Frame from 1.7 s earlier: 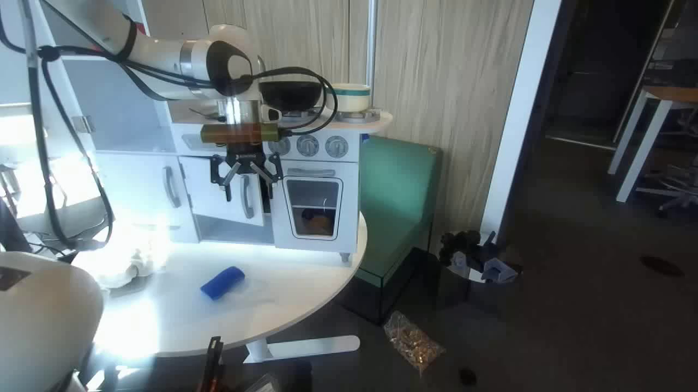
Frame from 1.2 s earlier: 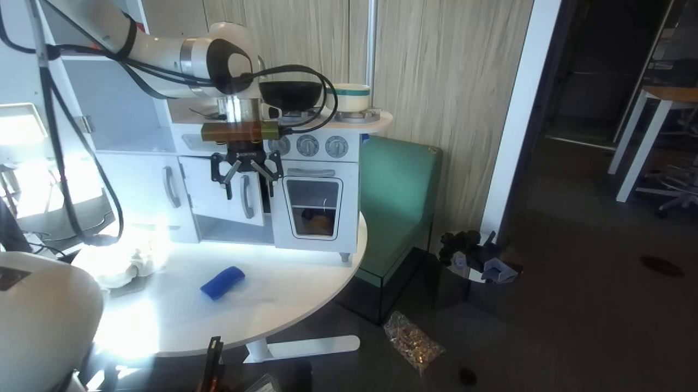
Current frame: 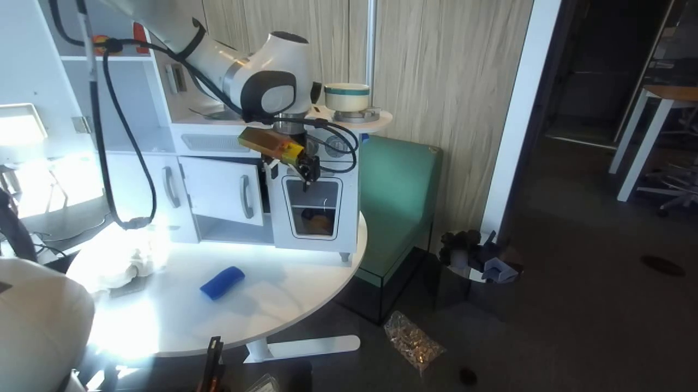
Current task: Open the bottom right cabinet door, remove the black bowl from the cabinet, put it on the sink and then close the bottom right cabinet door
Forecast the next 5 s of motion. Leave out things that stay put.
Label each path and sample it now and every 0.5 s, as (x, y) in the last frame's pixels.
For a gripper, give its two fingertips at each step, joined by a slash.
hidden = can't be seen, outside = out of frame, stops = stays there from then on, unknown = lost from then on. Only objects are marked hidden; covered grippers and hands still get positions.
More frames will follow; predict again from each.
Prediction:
white cabinet door with window: (314, 207) (314, 207) (314, 207) (314, 207) (314, 207) (314, 207) (314, 208) (316, 216) (333, 230) (368, 233) (379, 233)
gripper: (305, 190)/(276, 179) (310, 197)/(284, 182) (302, 198)/(282, 175) (296, 189)/(290, 162) (301, 196)/(303, 169) (304, 199)/(307, 172) (307, 202)/(308, 174) (328, 208)/(325, 179) (339, 184)/(327, 152) (303, 172)/(279, 145) (260, 173)/(232, 151)

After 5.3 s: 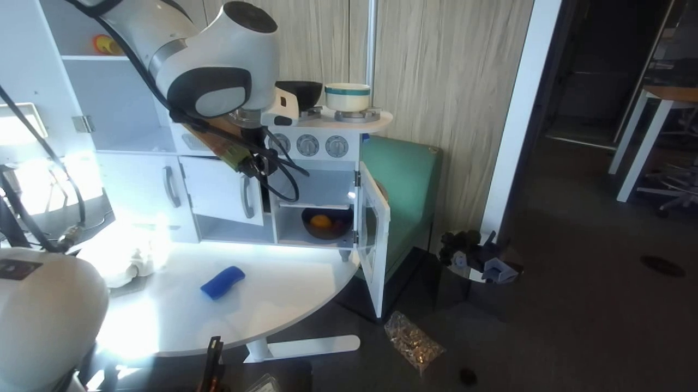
gripper: (261, 176)/(233, 154) (249, 190)/(223, 164) (235, 212)/(212, 185) (246, 236)/(227, 210) (276, 261)/(261, 233) (299, 258)/(288, 230) (314, 253)/(307, 225) (319, 255)/(315, 228) (321, 251)/(320, 230) (324, 242)/(325, 236) (325, 248)/(325, 247)

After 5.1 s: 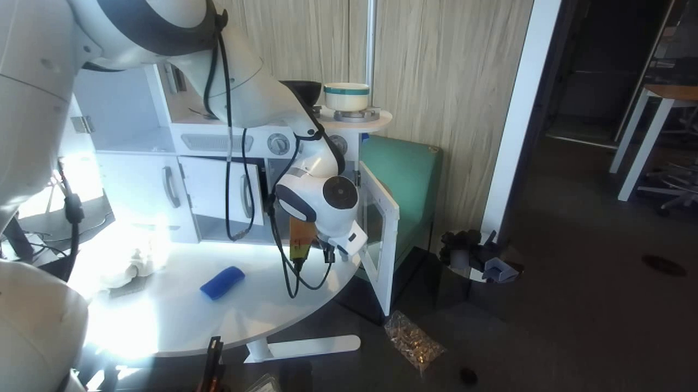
black bowl: (327, 226) (321, 252) (305, 278) (312, 264) (317, 226) (318, 201) (304, 196) (250, 153) (205, 111) (173, 69) (163, 47)
orange toy fruit: hidden (309, 253) (291, 279) (295, 267) (303, 229) (304, 204) (291, 193) (238, 154) (192, 115) (156, 77) (144, 56)
gripper: (325, 252)/(325, 250) (327, 270)/(327, 269) (311, 299)/(310, 298) (321, 286)/(320, 285) (329, 245)/(328, 244) (336, 222)/(335, 221) (331, 214)/(330, 213) (294, 170)/(292, 169) (219, 110)/(217, 109) (160, 34)/(158, 33) (192, 69)/(191, 68)

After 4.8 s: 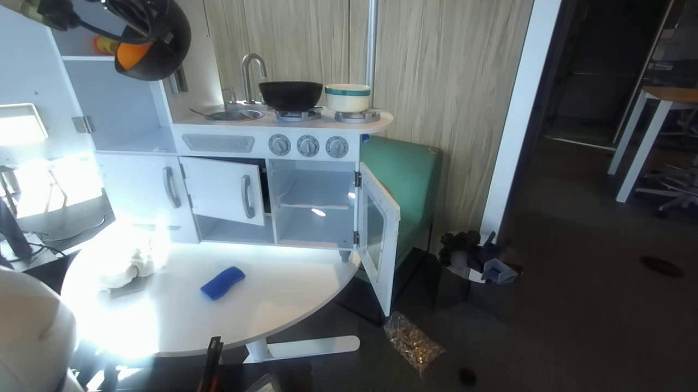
black bowl: (154, 44) (178, 51) (201, 59) (224, 67) (229, 81) (234, 94) (238, 103) stops
orange toy fruit: (134, 53) (160, 61) (185, 69) (210, 77) (217, 85) (225, 94) (230, 100) stops
gripper: (180, 50)/(178, 50) (202, 64)/(201, 64) (229, 56)/(228, 55) (236, 72)/(235, 72) (246, 99)/(245, 99) (233, 104)/(226, 102) (210, 90)/(193, 83) (195, 92)/(178, 82) (208, 100)/(192, 90) (206, 87)/(195, 76) (253, 66)/(252, 58)

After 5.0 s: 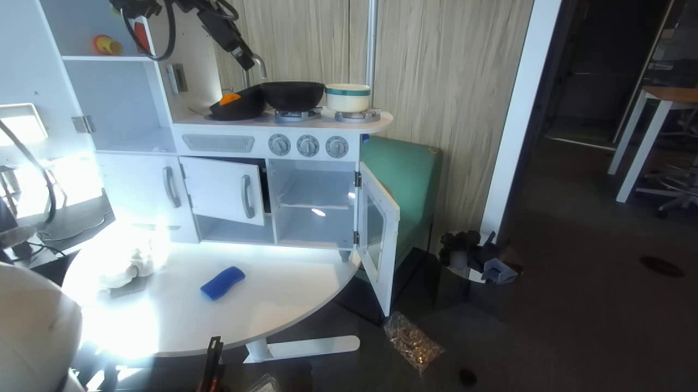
white cabinet door with window: (377, 234) (377, 234) (377, 234) (377, 234) (377, 234) (376, 234) (369, 235) (352, 234) (334, 231) (320, 224) (313, 214)
gripper: (253, 66)/(252, 58) (306, 81)/(312, 69) (350, 110)/(355, 92) (387, 132)/(385, 112) (422, 167)/(417, 145) (422, 195)/(416, 172) (397, 205)/(394, 180) (374, 197)/(372, 172) (362, 194)/(360, 169) (343, 205)/(341, 181) (313, 201)/(308, 179)

